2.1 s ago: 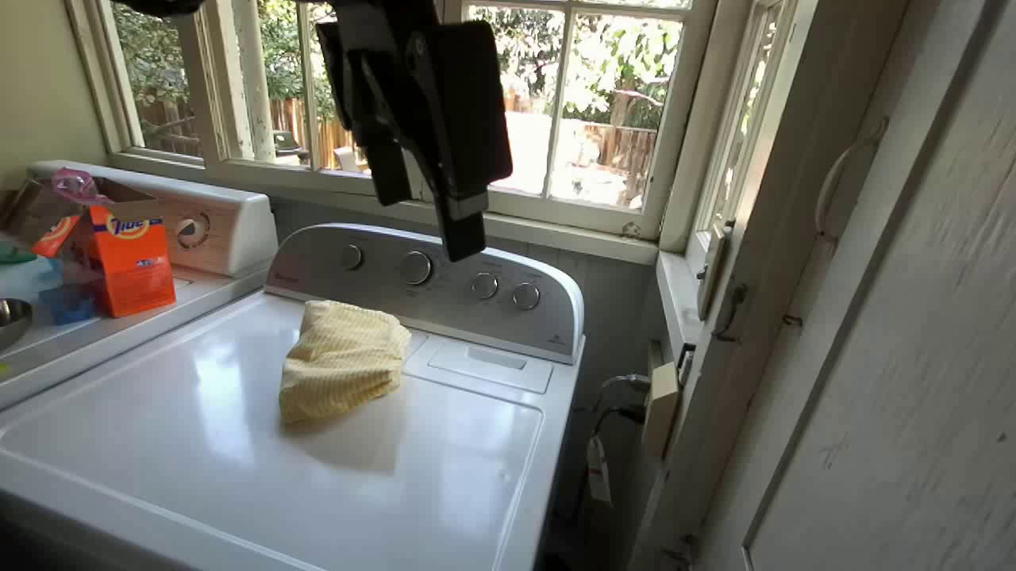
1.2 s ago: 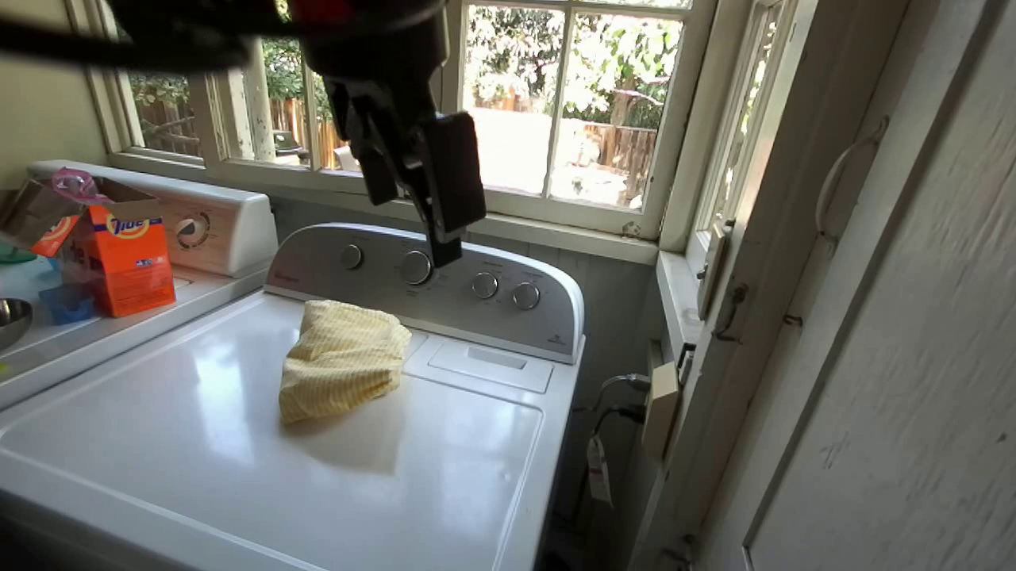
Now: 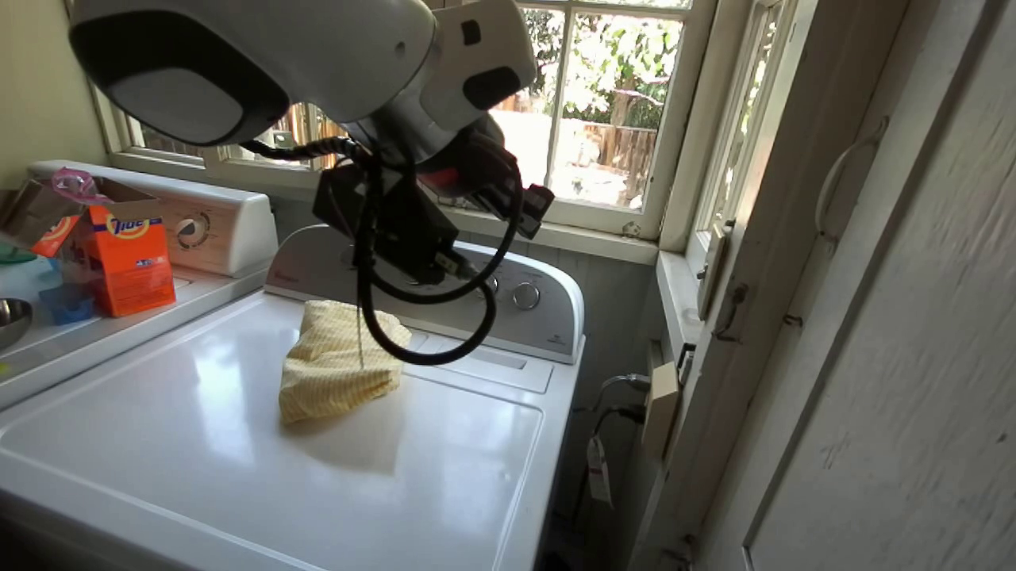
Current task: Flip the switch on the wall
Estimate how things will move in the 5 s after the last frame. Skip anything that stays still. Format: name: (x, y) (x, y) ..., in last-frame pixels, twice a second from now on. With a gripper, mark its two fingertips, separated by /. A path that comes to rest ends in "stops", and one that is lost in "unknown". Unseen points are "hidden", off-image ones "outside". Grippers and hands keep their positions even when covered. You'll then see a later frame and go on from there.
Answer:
gripper: (531, 231)/(528, 229) (540, 223)/(540, 223) (548, 240)/(548, 240) (562, 244)/(561, 244) (560, 250)/(560, 250) (585, 269)/(585, 269) (603, 274)/(603, 274) (605, 275)/(604, 275) (608, 265)/(607, 265) (628, 273)/(628, 273) (644, 268)/(643, 268)

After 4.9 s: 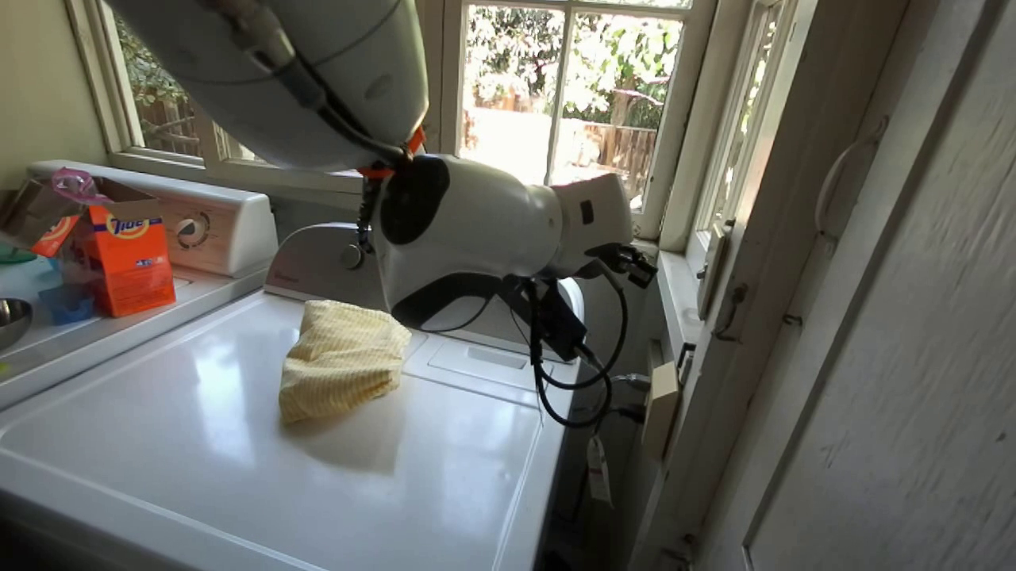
gripper: (641, 266)/(640, 265) (645, 268)/(644, 268) (645, 272)/(645, 272) (647, 279)/(647, 279) (662, 277)/(662, 277) (664, 278)/(664, 277) (668, 283)/(667, 283) (681, 285)/(680, 285) (680, 286)/(679, 285) (686, 288)/(685, 287) (689, 291)/(688, 291)

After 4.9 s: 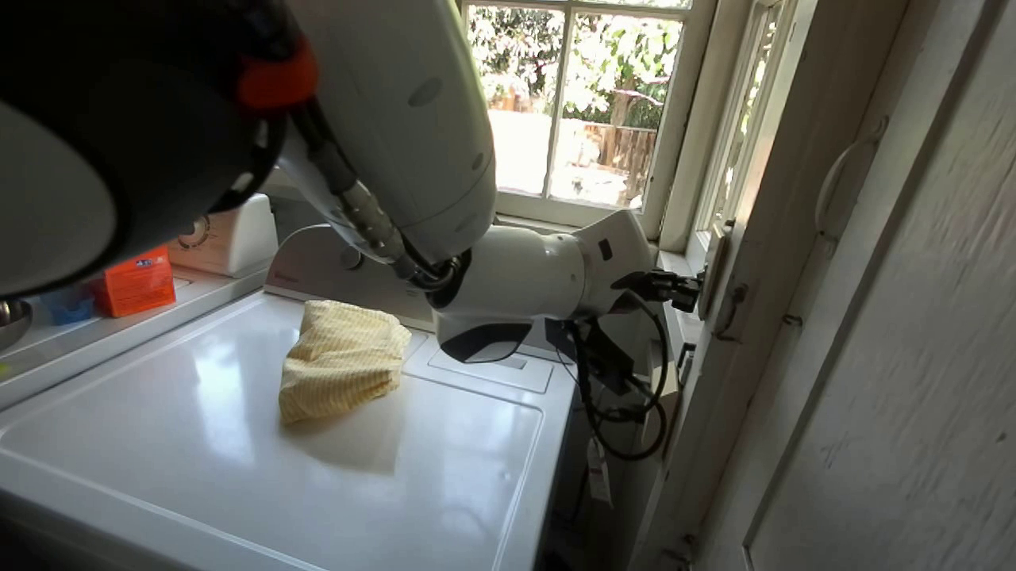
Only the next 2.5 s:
gripper: (689, 291)/(688, 291) (689, 284)/(688, 284) (693, 281)/(693, 281) (669, 286)/(669, 286) (622, 274)/(621, 274) (621, 286)/(590, 278)

